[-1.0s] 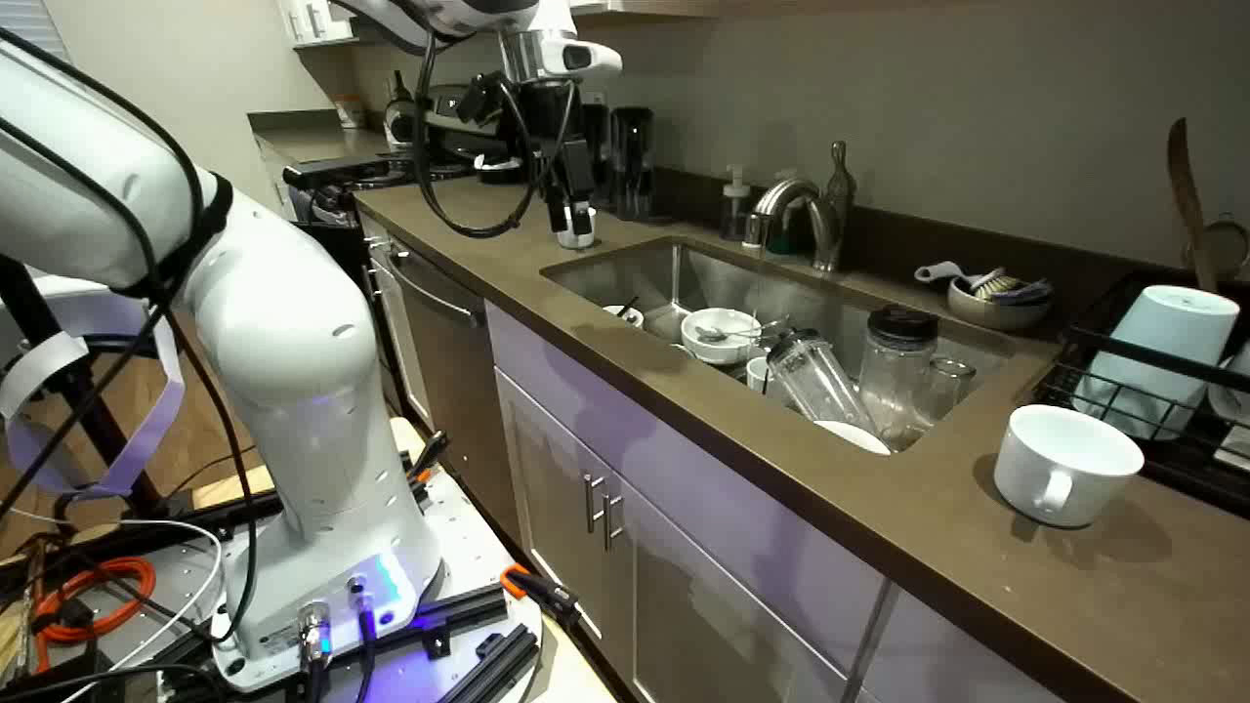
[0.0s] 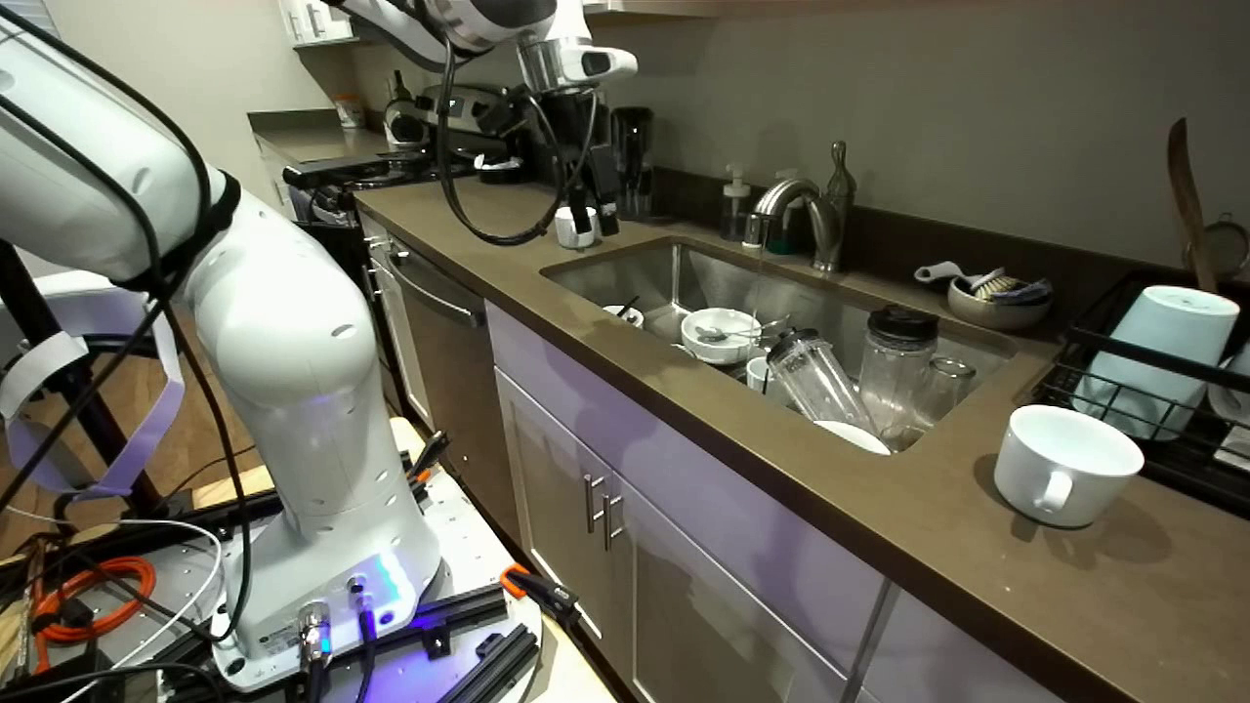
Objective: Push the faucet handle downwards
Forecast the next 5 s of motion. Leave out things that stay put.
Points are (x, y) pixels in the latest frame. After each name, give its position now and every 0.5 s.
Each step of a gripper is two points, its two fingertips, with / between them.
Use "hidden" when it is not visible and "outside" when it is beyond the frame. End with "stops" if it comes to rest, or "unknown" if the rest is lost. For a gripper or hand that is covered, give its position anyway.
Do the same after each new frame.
gripper: (613, 234)/(589, 232) (694, 208)/(661, 202) (768, 165)/(726, 159) (808, 152)/(764, 148) (811, 149)/(767, 144) (818, 141)/(778, 136) (825, 143)/(807, 140) (839, 124)/(838, 124) (843, 130)/(840, 130) (850, 136)/(849, 136) (851, 140)/(850, 140)

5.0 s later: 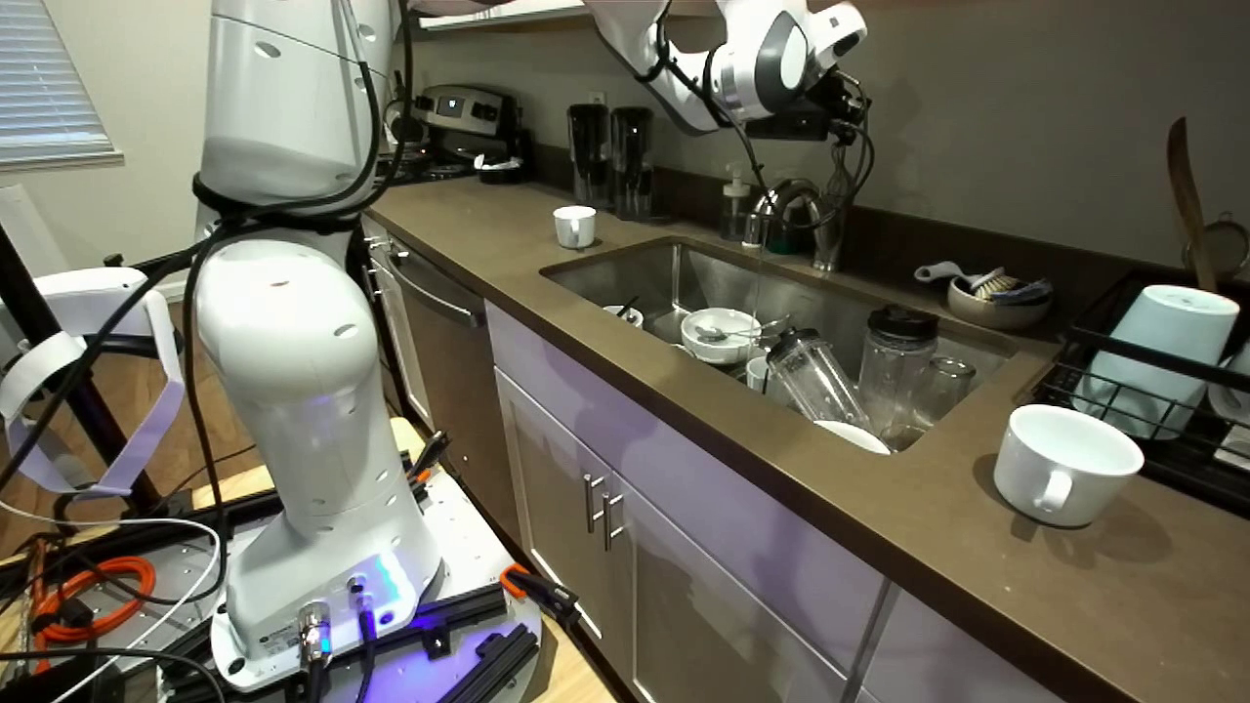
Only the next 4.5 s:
gripper: (851, 140)/(850, 140) (849, 140)/(849, 140) (846, 140)/(845, 140) (844, 137)/(843, 137) (843, 137)/(842, 137) (840, 138)/(839, 138) (833, 140)/(832, 140) (835, 139)/(835, 139) (829, 131)/(829, 131) (787, 131)/(786, 131)

